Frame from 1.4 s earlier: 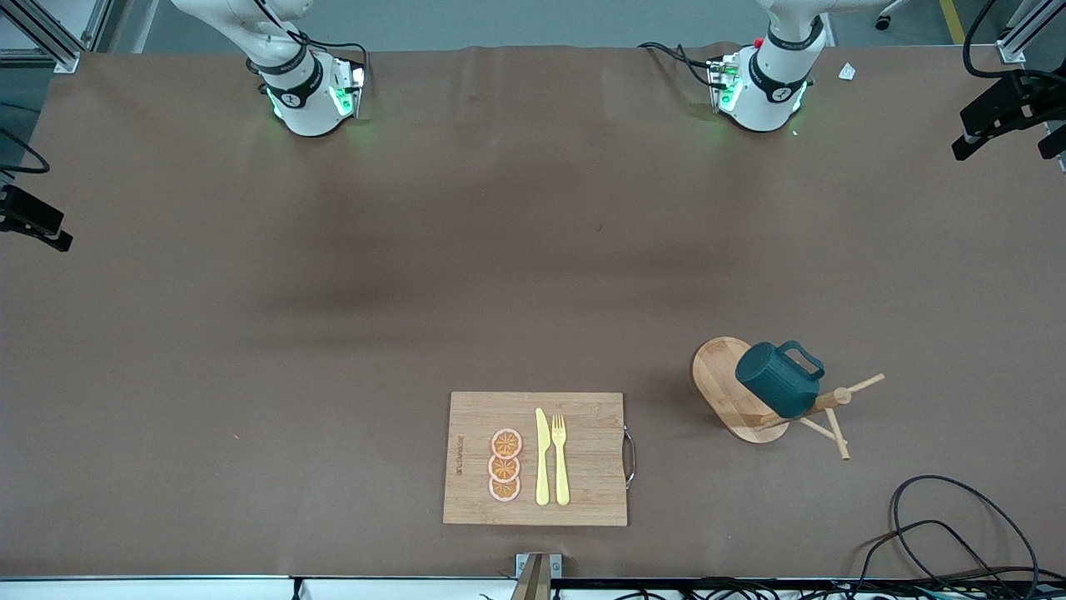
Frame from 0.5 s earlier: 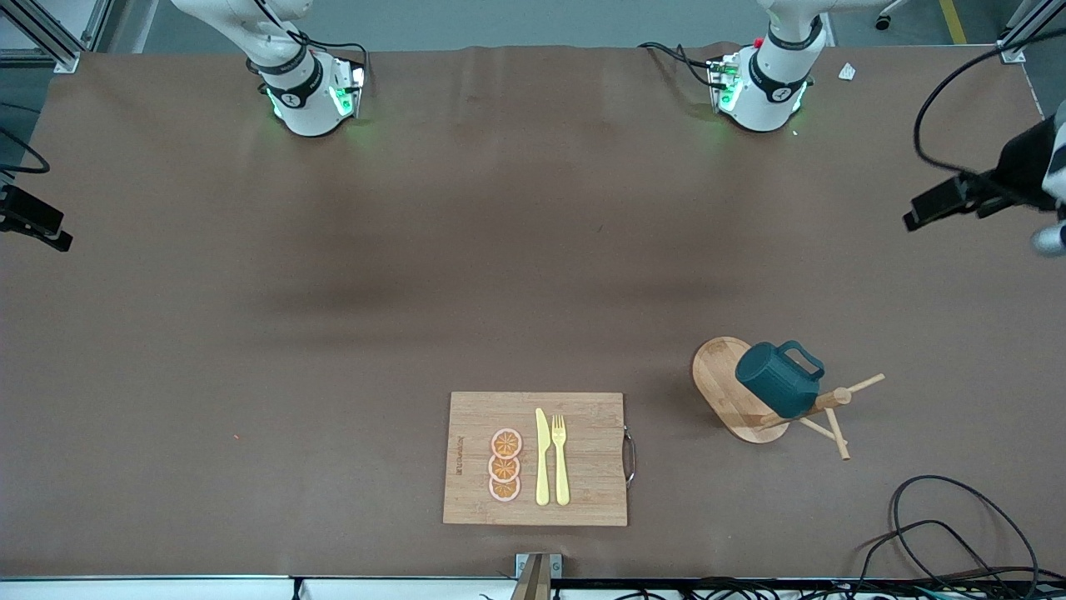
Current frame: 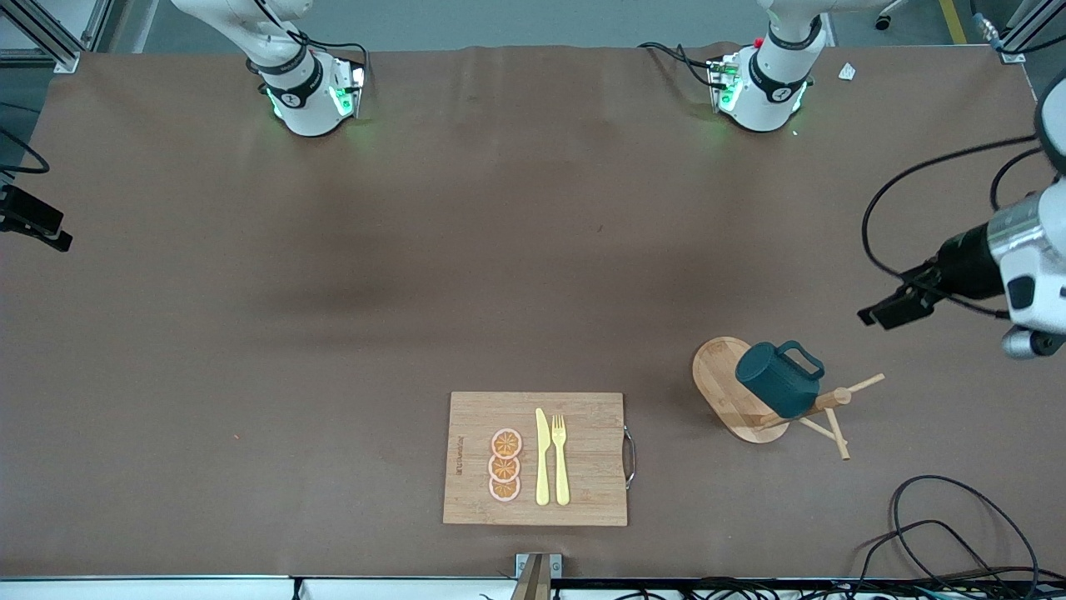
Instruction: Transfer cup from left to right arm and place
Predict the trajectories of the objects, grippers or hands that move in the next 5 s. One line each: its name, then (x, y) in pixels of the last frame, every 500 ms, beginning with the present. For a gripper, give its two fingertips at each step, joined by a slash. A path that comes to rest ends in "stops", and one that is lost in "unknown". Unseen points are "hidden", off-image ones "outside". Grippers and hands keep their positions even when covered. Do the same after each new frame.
dark teal mug: (778, 378) (778, 378) (778, 378) (778, 378) (776, 381) (769, 379) (739, 358) (659, 306) (564, 268) (508, 249) (501, 254)
robot's left gripper: (864, 320)/(900, 284) (830, 366)/(849, 319) (802, 392)/(821, 347) (784, 405)/(802, 361) (772, 407)/(789, 362) (766, 404)/(782, 366) (741, 380)/(757, 339) (646, 322)/(671, 284) (534, 265)/(572, 239) (477, 252)/(518, 237) (468, 256)/(507, 246)

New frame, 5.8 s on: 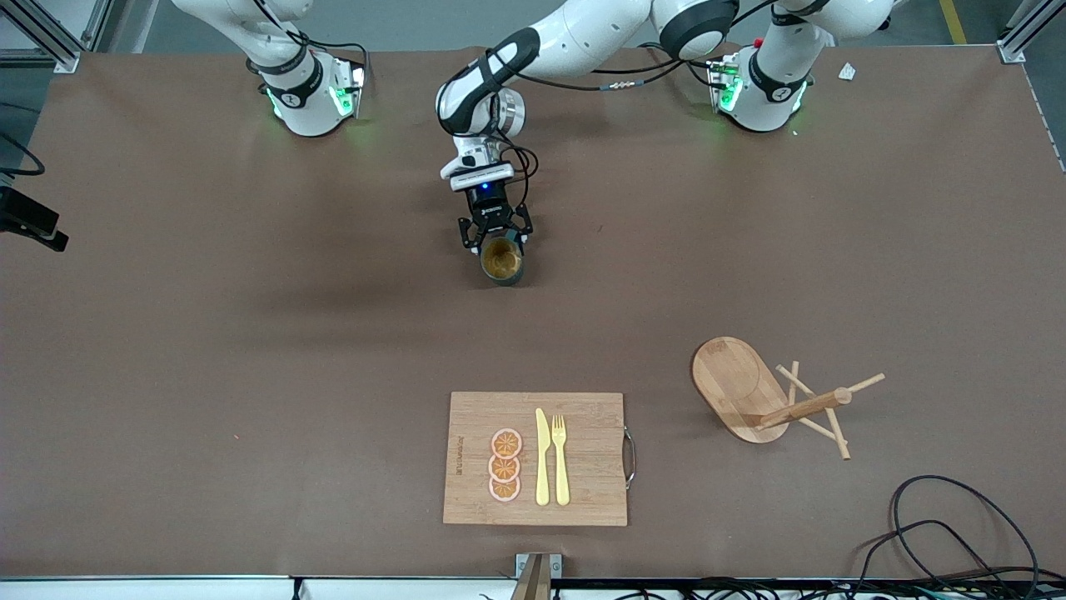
robot's left gripper: (486, 265)/(521, 256) (493, 258)/(532, 245) (480, 228)/(522, 209) (493, 217)/(544, 193) (538, 244)/(599, 229) (584, 281)/(649, 277) (659, 286)/(727, 285) (740, 278)/(807, 281) (814, 259)/(882, 266) (888, 239)/(959, 244) (923, 222)/(997, 224)
robot's right gripper: outside/(62, 245) outside/(62, 245) outside/(67, 244) (96, 242)/(160, 248) (267, 236)/(326, 244) (399, 252)/(449, 264) (425, 267)/(472, 277) (447, 260)/(493, 268) (461, 252)/(505, 259) (466, 246)/(508, 253) (470, 252)/(506, 257)

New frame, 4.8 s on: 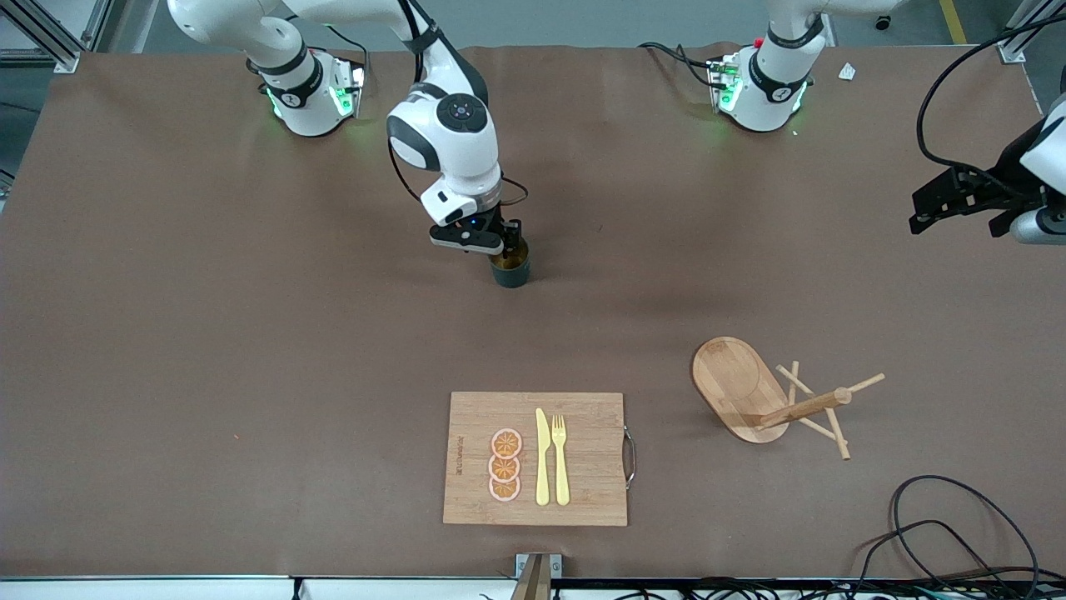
dark teal mug: (510, 260) (510, 260) (511, 265) (492, 269) (415, 275) (332, 289) (260, 302) (220, 297) (214, 292) (227, 293) (228, 296)
robot's left gripper: (916, 227)/(990, 230) (931, 222)/(1006, 223) (934, 221)/(1008, 222) (933, 221)/(1007, 223) (939, 224)/(1014, 224) (939, 224)/(1014, 224) (943, 227)/(1019, 226) stops
robot's right gripper: (469, 249)/(504, 255) (483, 255)/(508, 259) (491, 260)/(498, 261) (479, 266)/(481, 266) (384, 272)/(386, 273) (307, 296)/(309, 295) (232, 319)/(235, 318) (176, 307)/(179, 306) (201, 303)/(202, 302) stops

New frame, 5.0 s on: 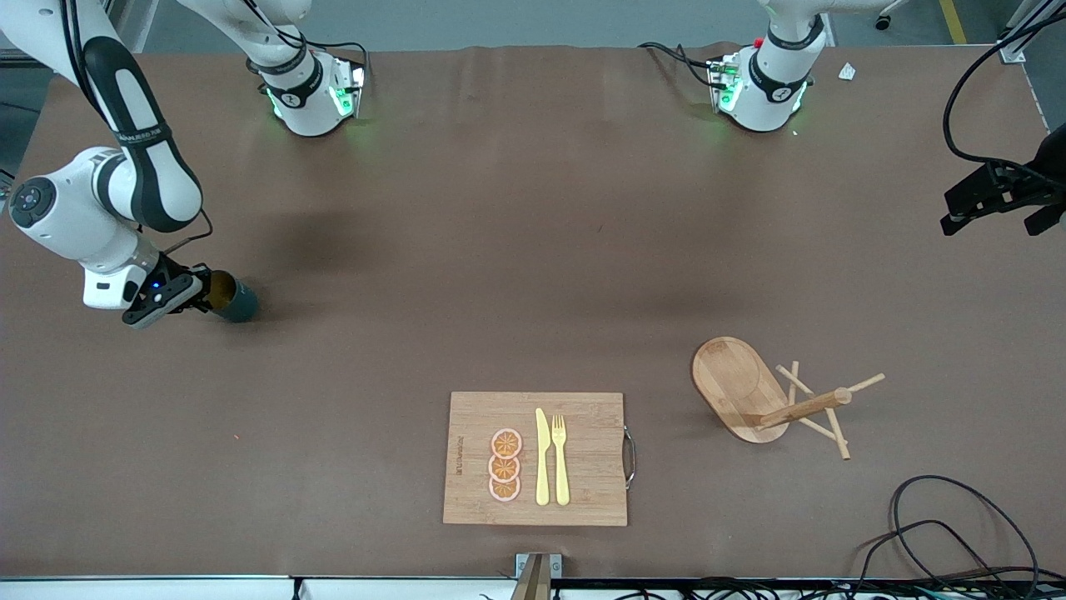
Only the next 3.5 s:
robot's right gripper: (203, 308)/(205, 307) (203, 310)/(206, 308) (193, 316)/(214, 302) (192, 317)/(224, 294) (127, 318)/(169, 299) (61, 271)/(114, 275) (88, 238)/(157, 245) (69, 248)/(139, 257)

